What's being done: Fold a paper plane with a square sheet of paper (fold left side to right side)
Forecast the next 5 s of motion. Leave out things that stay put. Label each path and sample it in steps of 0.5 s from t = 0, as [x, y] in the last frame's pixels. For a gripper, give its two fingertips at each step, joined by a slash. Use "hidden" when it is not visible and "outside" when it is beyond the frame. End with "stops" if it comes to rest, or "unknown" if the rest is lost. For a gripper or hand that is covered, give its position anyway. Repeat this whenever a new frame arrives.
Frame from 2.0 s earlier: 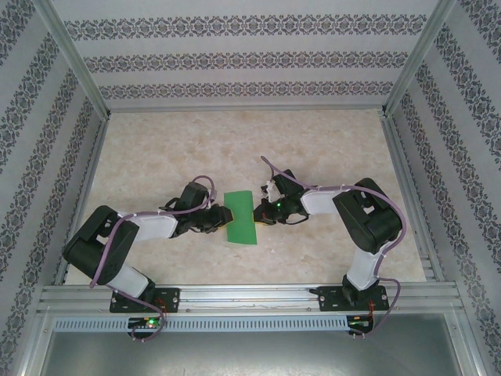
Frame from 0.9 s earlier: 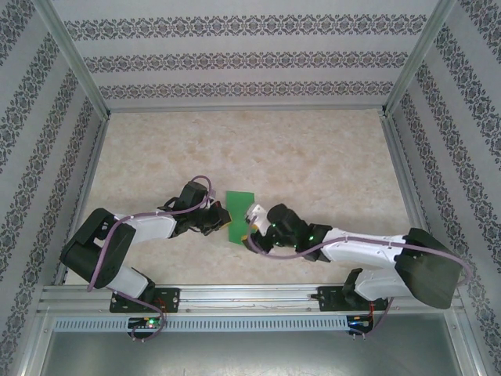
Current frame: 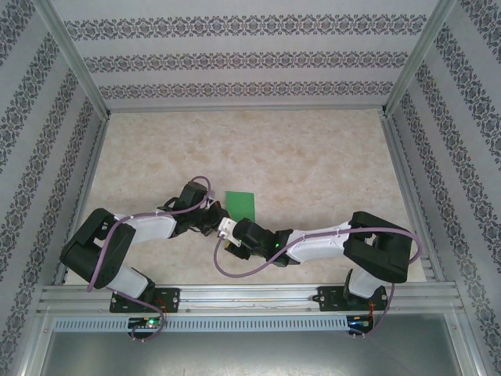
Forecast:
robot's left gripper: [231, 221]/[231, 221] [223, 221]/[230, 216] [222, 209]/[226, 207] [230, 212]/[232, 211] [232, 213]/[233, 213] stops
robot's right gripper: [228, 243]/[234, 232] [233, 240]/[233, 240] [233, 240]/[233, 240] [232, 244]/[232, 244] [234, 240]/[234, 240] [241, 235]/[241, 235] [248, 236]/[248, 236] [248, 233]/[248, 233] stops

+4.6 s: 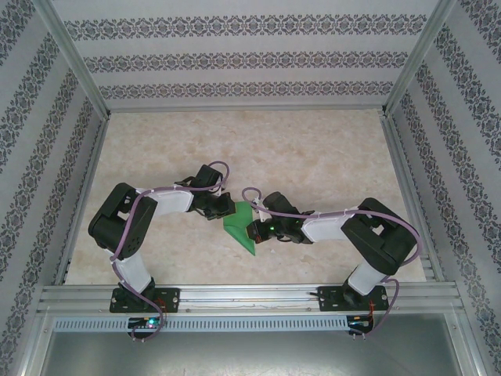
robot's left gripper: [232, 213]/[234, 213] [231, 210]/[236, 209] [226, 207]/[228, 207] [238, 223]/[240, 223] [240, 227]/[241, 227] stops
robot's right gripper: [248, 232]/[248, 232] [247, 232]/[247, 232] [247, 232]/[247, 232] [247, 232]/[247, 232] [247, 232]/[247, 232] [247, 232]/[247, 232] [247, 231]/[249, 230] [252, 224]/[255, 223] [244, 244]/[244, 244] [243, 248]/[243, 248] [244, 250]/[244, 250]

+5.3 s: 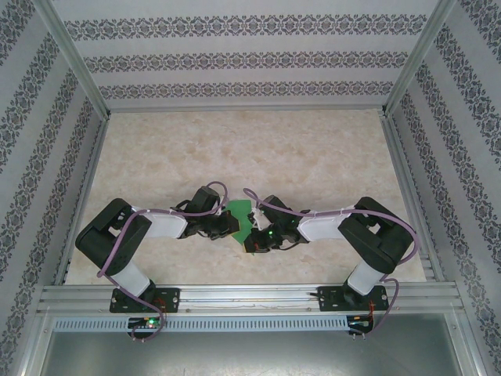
robot's left gripper: [238, 230]/[239, 230] [238, 230]/[239, 229] [238, 230]/[239, 229] [239, 229]/[239, 229] [239, 229]/[240, 228] [237, 225]/[238, 225] [244, 232]/[245, 232] [243, 233]/[244, 233] [237, 227]/[238, 227] [220, 218]/[221, 218] [230, 221]/[231, 221]

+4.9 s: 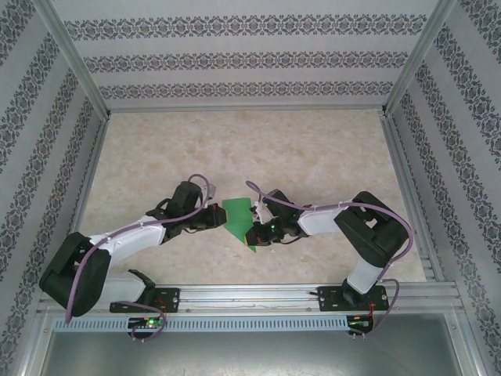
robot's left gripper: [227, 217]/[227, 217] [239, 228]/[240, 228] [239, 230]/[239, 230] [238, 230]/[238, 230] [239, 230]/[239, 230] [239, 230]/[239, 230] [239, 229]/[239, 229] [229, 224]/[229, 224] [215, 209]/[219, 208] [210, 217]/[219, 214] [211, 216]/[220, 211]
robot's right gripper: [247, 244]/[247, 244] [247, 244]/[247, 244] [247, 244]/[247, 244] [250, 245]/[250, 245] [255, 251]/[255, 251] [257, 246]/[257, 246] [248, 238]/[248, 238] [248, 237]/[248, 237] [244, 230]/[249, 230] [248, 217]/[257, 214] [249, 223]/[249, 223]

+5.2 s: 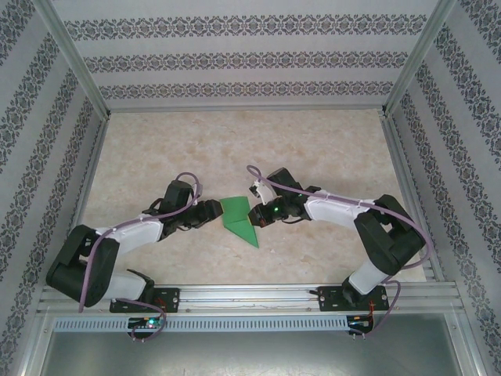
green paper sheet: [239, 218] [240, 218] [240, 217] [239, 215] [238, 215] [238, 216] [236, 217] [232, 219] [229, 221] [225, 223] [225, 224]
robot's left gripper: [213, 216]/[222, 211] [224, 212]/[230, 209] [228, 209]/[228, 209] [230, 203]/[230, 203] [232, 200]/[232, 200] [232, 201]/[232, 201] [232, 202]/[232, 201] [214, 201]/[218, 197] [201, 208]/[206, 204] [204, 219]/[209, 214] [215, 226]/[221, 222]
robot's right gripper: [249, 221]/[249, 221] [251, 222]/[251, 222] [253, 218]/[258, 217] [250, 229]/[261, 222] [242, 238]/[254, 229] [244, 235]/[254, 229] [248, 233]/[251, 231] [249, 233]/[249, 233] [244, 233]/[244, 233] [236, 239]/[236, 239] [235, 240]/[235, 240]

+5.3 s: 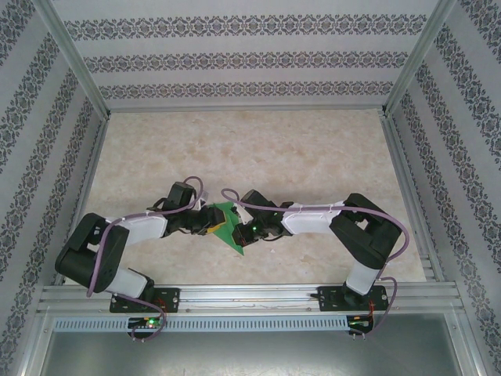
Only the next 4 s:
robot's right gripper: [235, 240]/[235, 240] [235, 241]/[236, 241] [233, 240]/[237, 239] [234, 223]/[241, 224] [231, 226]/[236, 226] [235, 226]/[235, 226] [237, 227]/[237, 227] stops

